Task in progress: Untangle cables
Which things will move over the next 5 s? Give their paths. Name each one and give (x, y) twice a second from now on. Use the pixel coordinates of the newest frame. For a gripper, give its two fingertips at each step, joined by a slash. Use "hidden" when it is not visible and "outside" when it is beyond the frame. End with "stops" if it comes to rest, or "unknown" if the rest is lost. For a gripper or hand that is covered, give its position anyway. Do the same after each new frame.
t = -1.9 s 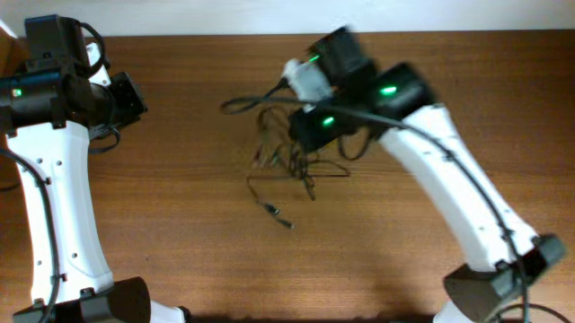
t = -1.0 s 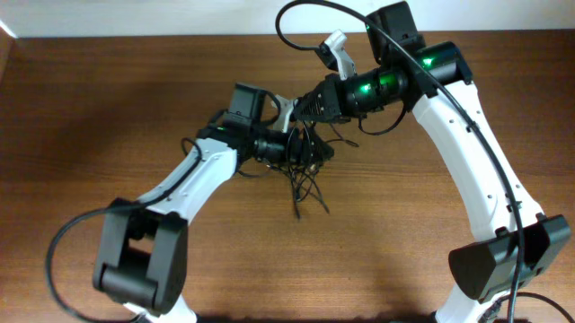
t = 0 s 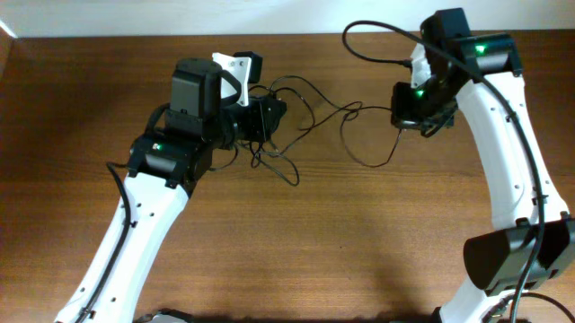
thin black cable: (280, 135) (325, 190) (327, 193) (328, 196) (322, 166) (293, 94) (133, 94) (104, 136) (79, 175) (68, 197) (57, 214)
short black looped cable: (274, 139) (316, 163) (320, 163) (325, 163) (328, 162) stops
black USB cable: (332, 124) (349, 146) (351, 145) (353, 144) (355, 144) stops
robot's left gripper: (277, 107)/(282, 107) (258, 122)/(289, 121) (290, 167)/(305, 177) (289, 175)/(294, 180) (304, 103)/(304, 103) outside outside outside outside outside (7, 226)/(20, 181)
robot's right gripper: (398, 124)/(398, 124) (382, 123)/(405, 126) (381, 123)/(406, 126) (381, 123)/(406, 126) (381, 123)/(406, 126) (378, 122)/(408, 125) (372, 122)/(402, 125) (372, 124)/(402, 126) (371, 125)/(404, 128) stops

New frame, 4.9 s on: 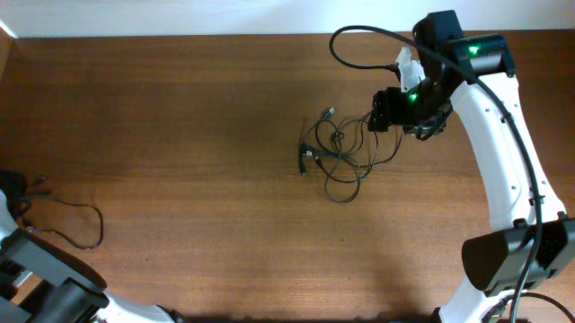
short black looped cable: (331, 161) (331, 161) (331, 161) (330, 162) (328, 164) (310, 129) (262, 87) (133, 116) (82, 126) stops
robot's left gripper: (10, 220)/(18, 195) outside/(17, 100) (255, 116)/(290, 114) (306, 151)/(331, 142) (323, 158)/(330, 155) (331, 91)/(331, 91) (252, 49)/(252, 49) (77, 68)/(77, 68) (50, 146)/(88, 122) (127, 69)/(174, 57) (356, 129)/(388, 152)
robot's right gripper: (370, 127)/(402, 129) (368, 126)/(401, 127) (404, 115)/(436, 122) (405, 115)/(438, 122) (405, 115)/(438, 122) (397, 124)/(427, 131) (391, 123)/(421, 130) (371, 128)/(401, 132) (366, 131)/(396, 135) (379, 124)/(411, 135) (448, 126)/(476, 145)

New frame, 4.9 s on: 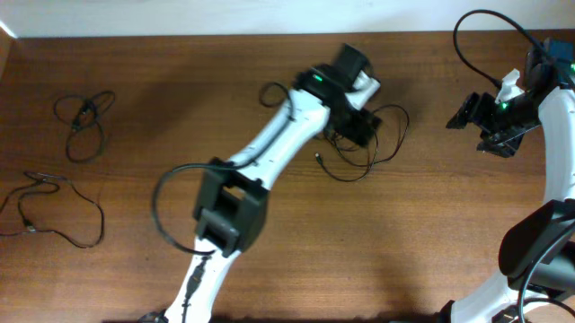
black USB cable: (360, 144) (360, 144) (324, 47) (160, 24) (135, 50) (141, 65) stops
robot's left gripper: (337, 115)/(372, 134) (359, 126)/(389, 151) (346, 104)/(346, 104) (138, 10)/(138, 10) (101, 58)/(136, 41) (79, 23)/(125, 0) (96, 59)/(139, 34) (96, 60)/(139, 35) (96, 60)/(139, 35) (96, 60)/(139, 35) (94, 77)/(138, 52)
robot's right gripper: (448, 126)/(476, 145) (447, 127)/(476, 146) (440, 128)/(469, 146) (426, 129)/(456, 145) (403, 134)/(434, 146) (427, 127)/(470, 135) (458, 146)/(517, 153) (418, 183)/(467, 180) (407, 201)/(451, 197) stops

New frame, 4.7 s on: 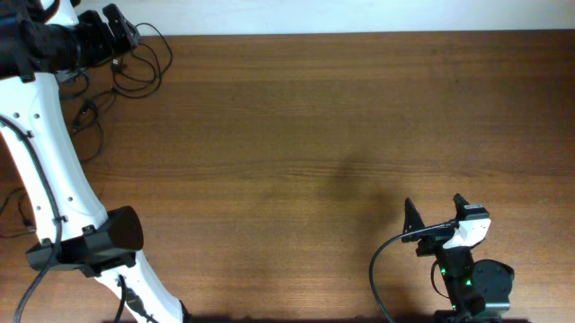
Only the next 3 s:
robot's left gripper: (96, 60)/(139, 35) (95, 129)/(142, 104) (145, 171)/(192, 164) (158, 200)/(204, 195) stops

